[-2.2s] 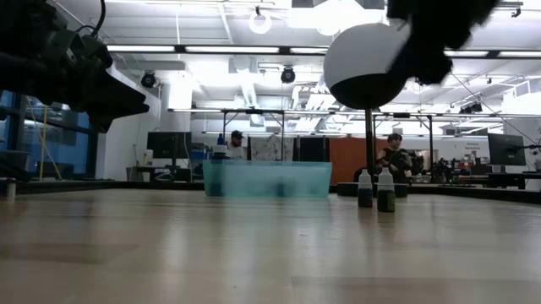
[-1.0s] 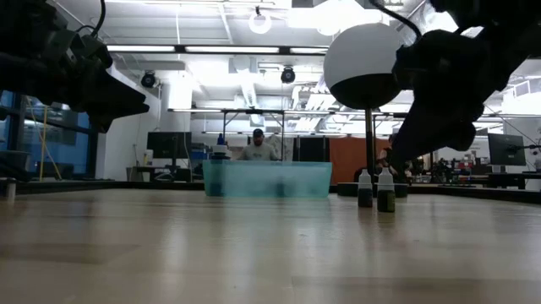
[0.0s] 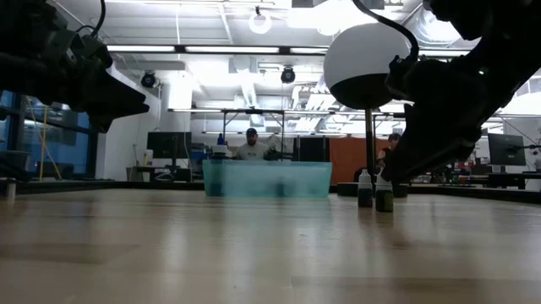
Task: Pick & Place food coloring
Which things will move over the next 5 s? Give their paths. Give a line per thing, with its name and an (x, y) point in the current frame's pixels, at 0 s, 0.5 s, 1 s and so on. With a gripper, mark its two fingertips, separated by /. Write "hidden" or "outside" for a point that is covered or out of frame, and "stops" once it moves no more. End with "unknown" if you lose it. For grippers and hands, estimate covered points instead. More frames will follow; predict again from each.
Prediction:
yellow-green food coloring bottle: (384, 191) (384, 191) (384, 191) (383, 191) (382, 191) (382, 191) (381, 192) (379, 191) (378, 191) (362, 174) (318, 128)
robot's right gripper: (383, 178)/(387, 182) (383, 177)/(387, 182) (382, 176)/(386, 181) (377, 175)/(381, 179) (377, 178)/(379, 181) (378, 179)/(379, 181) (375, 177)/(376, 178) (372, 172)/(372, 173) (370, 171)/(370, 171) (356, 154)/(356, 154) (307, 103)/(307, 103)

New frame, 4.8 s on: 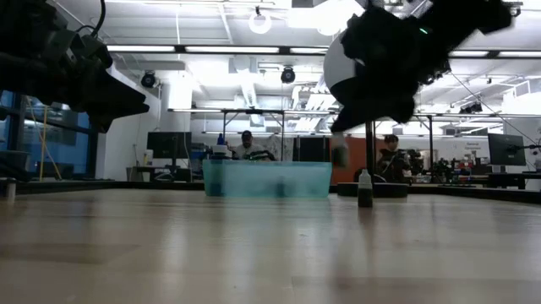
yellow-green food coloring bottle: (339, 149) (297, 113) (292, 143) (292, 161) (300, 170) (305, 175) (306, 179) (304, 184) stops
robot's right gripper: (331, 130)/(331, 130) (294, 96)/(294, 96) (287, 138)/(287, 138) (292, 146)/(292, 146) (297, 155)/(297, 156) (304, 162)/(304, 162) (305, 163)/(305, 163) (301, 174)/(301, 174) (299, 174)/(302, 174) (292, 170)/(299, 172) (283, 141)/(291, 144)

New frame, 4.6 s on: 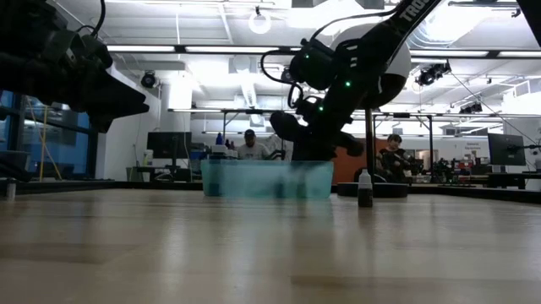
robot's right gripper: (291, 169)/(298, 171) (279, 132)/(286, 135) (278, 87)/(281, 94) (394, 94)/(391, 98) (418, 106)/(417, 113) (412, 163)/(412, 169) (377, 177)/(381, 180) (360, 178)/(364, 181) (359, 183)/(363, 186) (361, 185)/(363, 186) (358, 180)/(358, 181)

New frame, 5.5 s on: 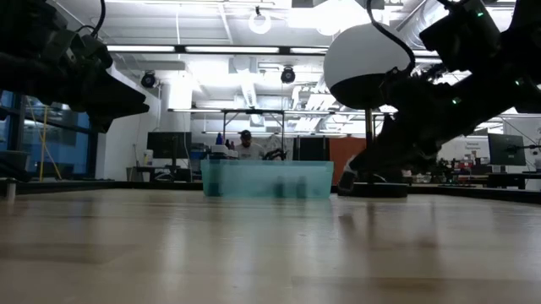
dark food coloring bottle: (348, 175) (293, 119) (260, 105) (243, 147) (243, 165) (246, 172) (250, 179) (250, 181) (250, 186) (249, 191) (249, 191)
robot's right gripper: (350, 168)/(351, 169) (294, 113)/(296, 114) (265, 84)/(267, 85) (241, 142)/(243, 142) (247, 163)/(249, 163) (248, 167)/(250, 167) (246, 175)/(249, 175) (248, 176)/(251, 176) (247, 175)/(253, 177) (246, 162)/(252, 163) (240, 103)/(245, 107)

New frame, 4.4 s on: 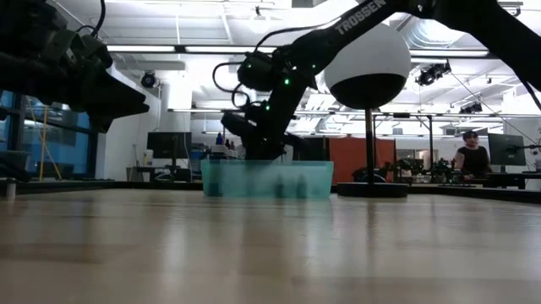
robot's right gripper: (247, 169)/(253, 171) (242, 121)/(247, 124) (249, 4)/(252, 12) outside outside outside outside (426, 4)/(426, 4) (421, 49)/(421, 49) (421, 67)/(421, 67) (429, 101)/(429, 101)

